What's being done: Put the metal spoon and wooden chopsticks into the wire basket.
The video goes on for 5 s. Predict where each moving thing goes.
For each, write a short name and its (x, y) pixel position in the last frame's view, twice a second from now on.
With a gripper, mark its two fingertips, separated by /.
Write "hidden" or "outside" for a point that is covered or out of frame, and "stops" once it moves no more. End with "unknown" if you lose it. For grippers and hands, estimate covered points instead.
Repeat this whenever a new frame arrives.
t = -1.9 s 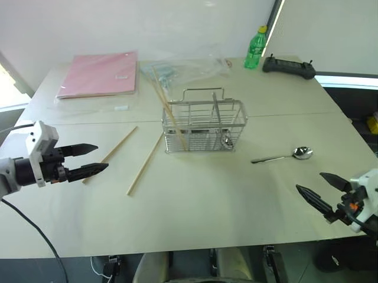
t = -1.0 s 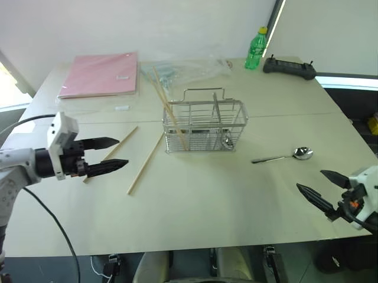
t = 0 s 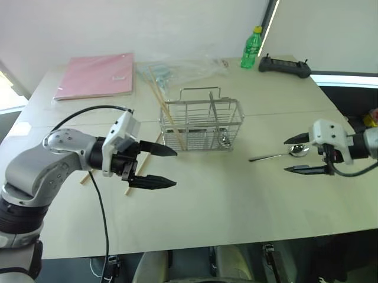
metal spoon: (283, 156) (283, 156) (283, 156) (283, 156) (283, 156) (283, 156) (283, 156) (280, 154) (288, 142) (265, 102) (230, 87)
left gripper: (177, 154)/(177, 183) (177, 150)/(178, 179) (175, 146)/(177, 175) (174, 145)/(175, 174) (174, 146)/(176, 176) (174, 143)/(175, 173) (174, 141)/(175, 171) (173, 138)/(175, 169) (172, 122)/(175, 152) (174, 111)/(177, 140) (173, 107)/(177, 136)
right gripper: (283, 143)/(283, 169) (273, 151)/(279, 173) (267, 148)/(273, 168) (270, 144)/(271, 163) (271, 152)/(272, 154) (270, 146)/(270, 157) (271, 148)/(270, 159) (271, 151)/(270, 154) (279, 139)/(279, 142) (260, 97)/(260, 101) (231, 71)/(226, 78)

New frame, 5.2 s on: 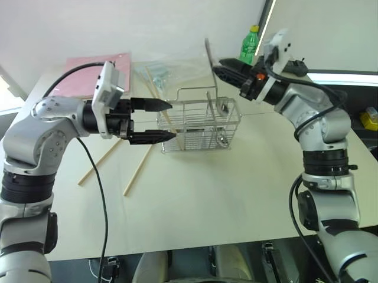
metal spoon: (216, 81) (220, 120) stops
wooden chopstick: (109, 154) (109, 154) (109, 154) (109, 154) (106, 151) (103, 147) (103, 143) (111, 114) (140, 37) (173, 54) (184, 77)
left gripper: (172, 106)/(177, 135) (171, 102)/(175, 130) (124, 94)/(136, 111) (123, 117)/(133, 131) (122, 124)/(129, 133) (122, 130)/(125, 133) (123, 128)/(125, 129) (125, 90)/(127, 91) (134, 1)/(136, 1) (171, 6)/(173, 8) (182, 13)/(188, 17)
right gripper: (219, 61)/(213, 68) (242, 56)/(221, 74) (258, 140)/(251, 173) (255, 138)/(239, 166) (256, 144)/(239, 172) (257, 150)/(240, 178) (258, 149)/(240, 177) (258, 149)/(242, 177) (263, 153)/(248, 181) (264, 152)/(248, 178) (263, 149)/(246, 176)

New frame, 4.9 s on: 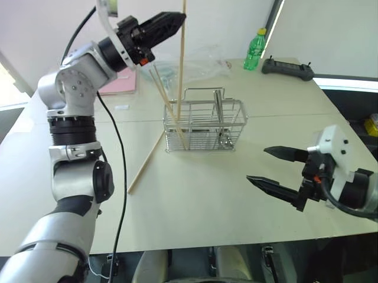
wooden chopstick: (181, 61) (189, 110) stops
wooden chopstick: (145, 163) (145, 163) (145, 163) (145, 163) (145, 163) (145, 163) (145, 163) (135, 152) (119, 144) (141, 103) (163, 63)
left gripper: (184, 14)/(186, 16) (171, 8)/(187, 13) (155, 0)/(170, 0) (97, 24)/(117, 38) (131, 125)/(141, 139) (149, 133)/(159, 143) (157, 133)/(167, 142) (159, 134)/(161, 136) (142, 117)/(144, 119) (156, 72)/(157, 73) (169, 27)/(171, 27)
right gripper: (263, 150)/(246, 176) (260, 143)/(243, 171) (257, 133)/(240, 164) (259, 136)/(243, 166) (256, 144)/(240, 173) (256, 147)/(240, 175) (256, 149)/(239, 177) (253, 149)/(236, 177) (253, 150)/(237, 179) (257, 145)/(240, 173) (260, 140)/(242, 168)

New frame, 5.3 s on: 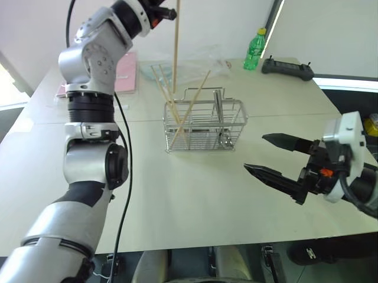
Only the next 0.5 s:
wooden chopstick: (177, 39) (182, 78)
left gripper: (177, 0)/(179, 0) (183, 11)/(201, 12)

